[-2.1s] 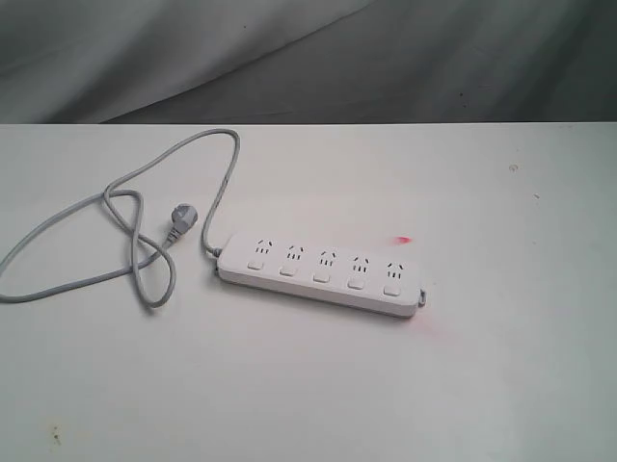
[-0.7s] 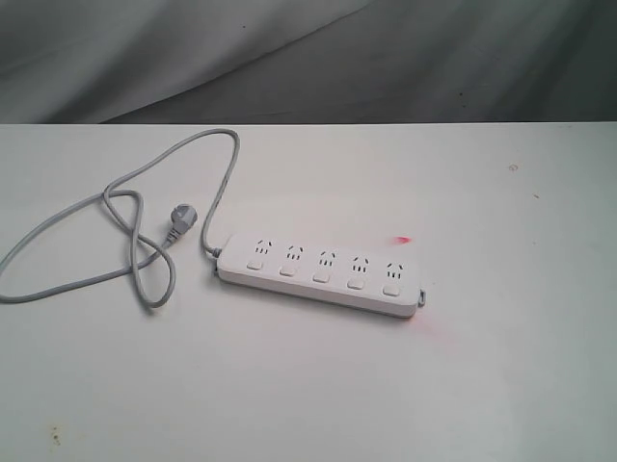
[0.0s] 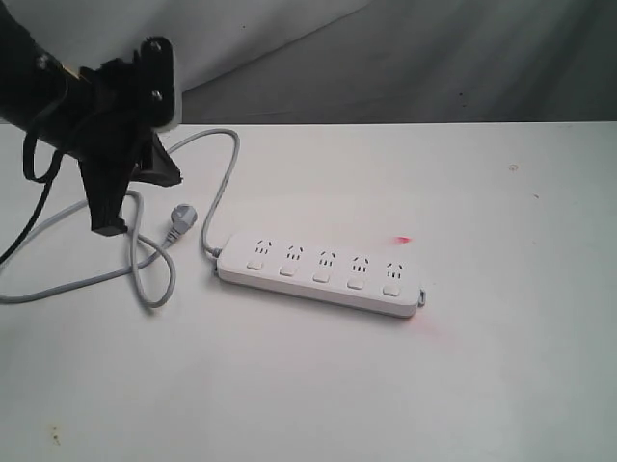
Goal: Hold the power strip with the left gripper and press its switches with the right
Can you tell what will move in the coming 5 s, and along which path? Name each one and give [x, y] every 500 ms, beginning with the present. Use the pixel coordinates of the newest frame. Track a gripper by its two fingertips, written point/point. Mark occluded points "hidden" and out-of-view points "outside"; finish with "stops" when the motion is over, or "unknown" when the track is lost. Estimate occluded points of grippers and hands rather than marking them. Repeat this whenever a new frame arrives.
robot's left gripper: [175, 177]/[175, 177] [196, 235]/[196, 237] [224, 204]/[218, 257] [231, 188]/[221, 253] [241, 193]/[223, 252] [243, 219]/[225, 274] [241, 223]/[226, 277] [240, 237]/[227, 288] [238, 245]/[228, 289] stops

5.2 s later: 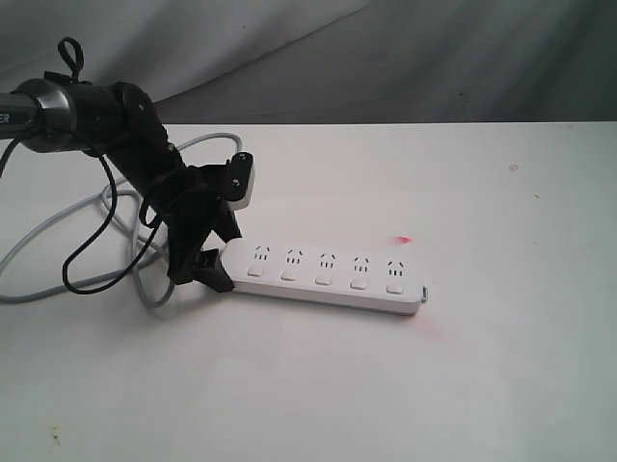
robot's right gripper: outside outside outside [575, 130]/[575, 130] [376, 158]/[376, 158] [303, 228]/[315, 201] [282, 248]/[294, 216] [244, 236]/[255, 206] [245, 260]/[252, 228] [246, 267]/[252, 234] [246, 270]/[252, 238]

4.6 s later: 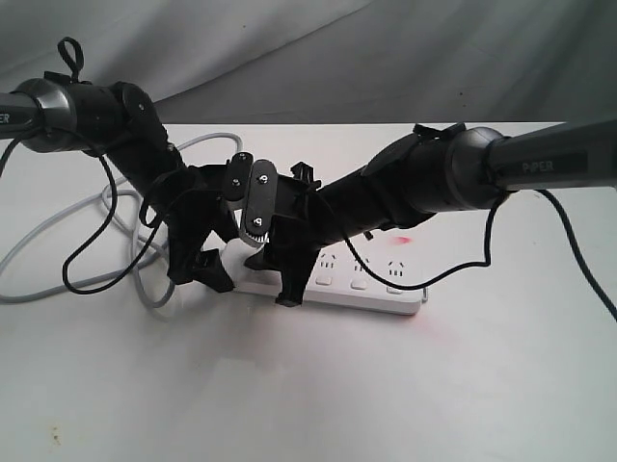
robot's right gripper: [247, 265]/[253, 233] [246, 269]/[252, 238] [249, 272]/[254, 240] [250, 272]/[255, 241] [253, 276]/[256, 244] [253, 249]/[258, 216] [276, 254]/[280, 221] [281, 263]/[285, 230] [283, 276]/[287, 243] [287, 275]/[290, 243] [287, 280]/[290, 248]

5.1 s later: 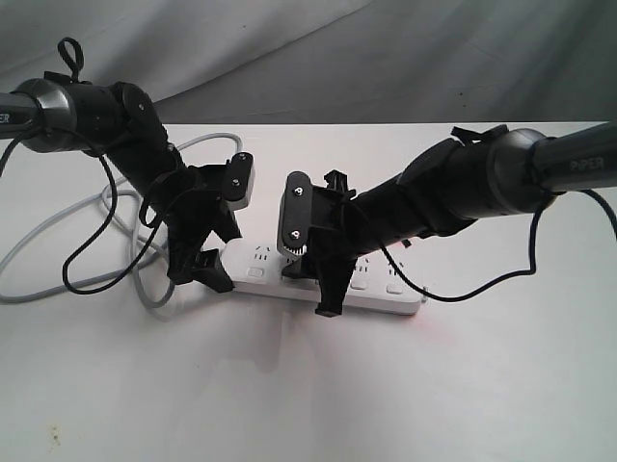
robot's right gripper: [288, 284]/[291, 251] [286, 292]/[289, 260] [285, 277]/[289, 244] [297, 262]/[302, 229] [311, 271]/[316, 238] [313, 281]/[318, 249] [315, 282]/[319, 250] [320, 287]/[324, 255] [322, 241]/[328, 206] [352, 276]/[358, 243] [354, 281]/[359, 247]

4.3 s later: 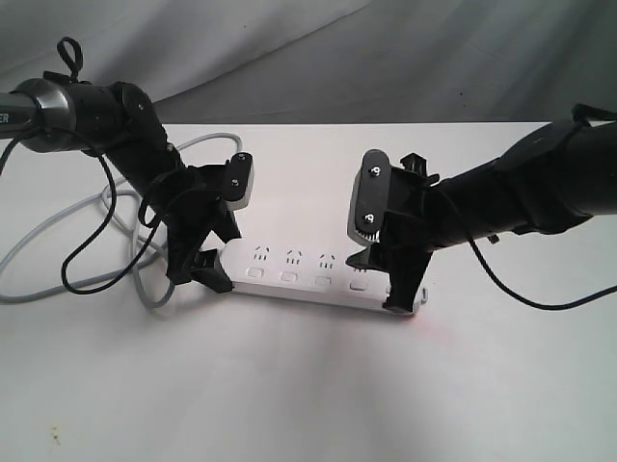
robot's right gripper: [349, 264]/[356, 230] [354, 281]/[359, 247] [354, 285]/[359, 252] [354, 287]/[360, 254] [354, 288]/[360, 255] [347, 288]/[354, 256] [370, 258]/[379, 225] [380, 282]/[388, 249] [384, 285]/[393, 253] [385, 286]/[393, 254] [385, 296]/[394, 265]

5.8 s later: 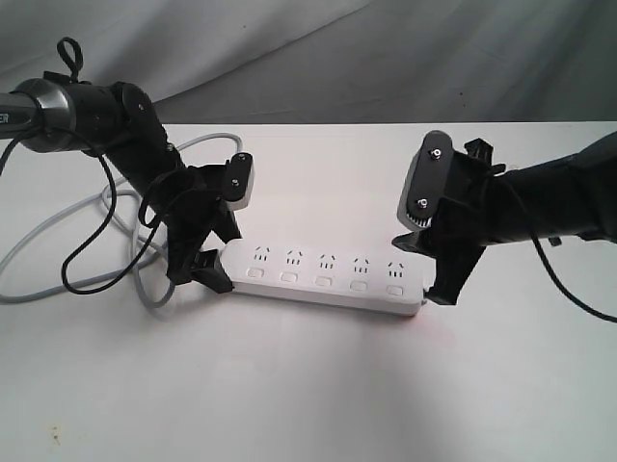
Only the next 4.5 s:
robot's right gripper: [397, 246]/[407, 216] [438, 221]/[438, 221] [541, 204]/[541, 204] [568, 193]/[568, 193] outside outside outside outside outside outside

